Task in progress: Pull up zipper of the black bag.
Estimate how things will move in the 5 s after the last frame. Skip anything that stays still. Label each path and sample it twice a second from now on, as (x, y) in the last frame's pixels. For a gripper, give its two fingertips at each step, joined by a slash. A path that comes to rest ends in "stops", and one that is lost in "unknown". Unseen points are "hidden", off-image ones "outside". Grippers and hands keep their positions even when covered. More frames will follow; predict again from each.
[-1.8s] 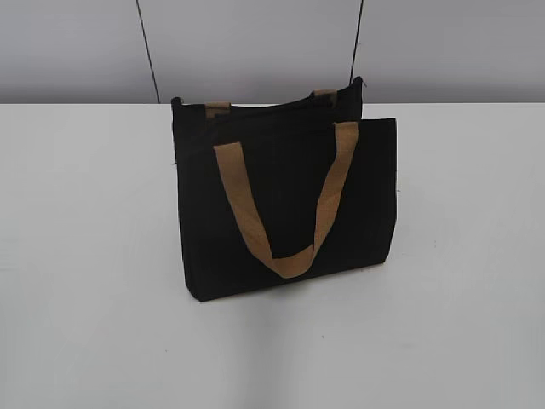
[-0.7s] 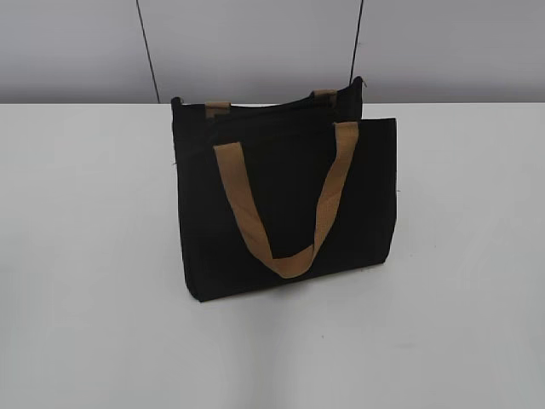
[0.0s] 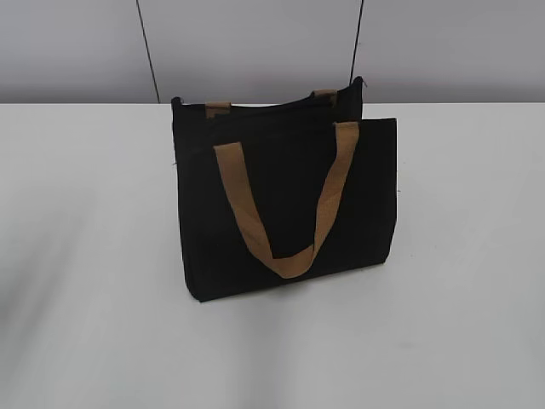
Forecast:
metal zipper pull with ring: hidden hidden hidden hidden hidden hidden hidden hidden hidden (159, 139) (175, 150)
robot's left gripper: outside (16, 156)/(37, 157) (108, 189)/(125, 194) (151, 202)/(171, 212) (179, 200)/(197, 217) (185, 201)/(197, 213) (185, 203)/(196, 214) (183, 205)/(195, 217) (189, 211)/(189, 211) (162, 163)/(162, 163) (148, 112)/(148, 112)

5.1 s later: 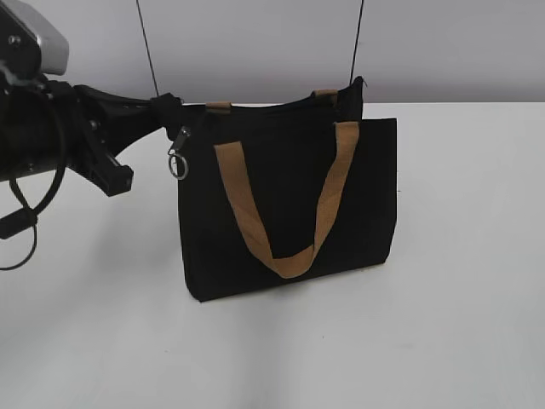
metal zipper pull with ring: (179, 154) (198, 157) (203, 148) (204, 140) (204, 134) (205, 128) (205, 124) (203, 124) stops
robot's left gripper: (155, 114)/(155, 114) (173, 103)/(173, 103) (171, 94)/(171, 94) (173, 84)/(173, 85) (171, 81)/(171, 81) (169, 70)/(169, 70) stops
robot's right gripper: outside outside (500, 281)/(527, 242) (329, 214)/(344, 180) (236, 154)/(253, 130) (217, 147)/(234, 127) (212, 146)/(228, 130) (213, 142)/(224, 132) (193, 151)/(205, 138) (201, 143)/(209, 135) (201, 142)/(209, 136)

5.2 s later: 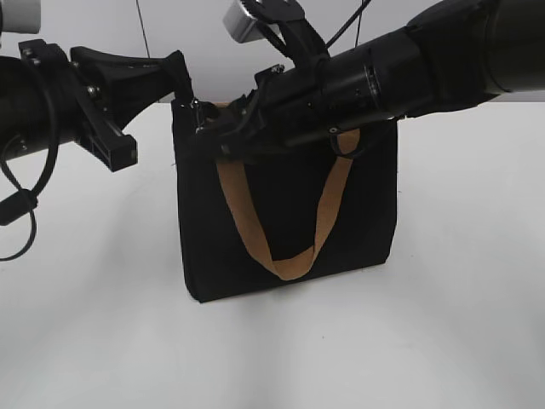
metal zipper pull with ring: (200, 123) (201, 124) (200, 121) (200, 119) (200, 119) (201, 118) (202, 114) (204, 109) (211, 114) (233, 125) (279, 108)
robot's left gripper: (168, 73)/(168, 73) (168, 74)/(168, 74) (167, 78)/(167, 78) (166, 79)/(166, 79) (166, 79)/(166, 79) (166, 79)/(166, 79) (166, 79)/(166, 79) (166, 79)/(166, 79) (154, 104)/(155, 104) (118, 152)/(118, 152) (104, 166)/(104, 166)
robot's right gripper: (200, 142)/(210, 136) (199, 141)/(210, 136) (207, 134)/(207, 134) (203, 136)/(211, 132) (202, 136)/(211, 133) (202, 135)/(211, 133) (203, 135)/(212, 132) (201, 129)/(210, 127) (230, 109)/(230, 109) (244, 137)/(244, 137) (276, 127)/(276, 127)

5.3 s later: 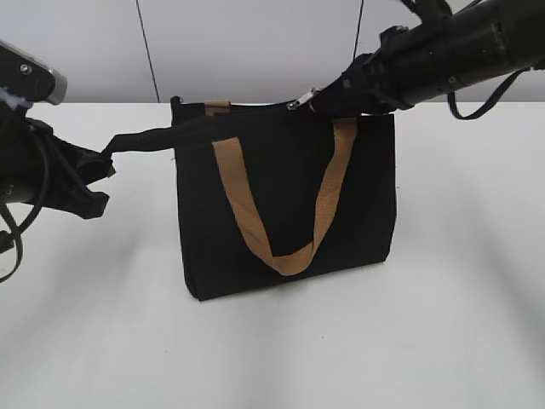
metal zipper pull with ring: (306, 99) (348, 93) (344, 103) (339, 113) stops
robot's left gripper: (104, 167)/(104, 167) (105, 166)/(105, 166) (82, 166)/(111, 170) (16, 202)/(63, 200) outside outside stops
robot's right gripper: (324, 104)/(324, 104) (370, 90)/(370, 90) (357, 84)/(375, 83) (372, 122)/(396, 110) (436, 122)/(466, 103) (543, 215)/outside outside stops

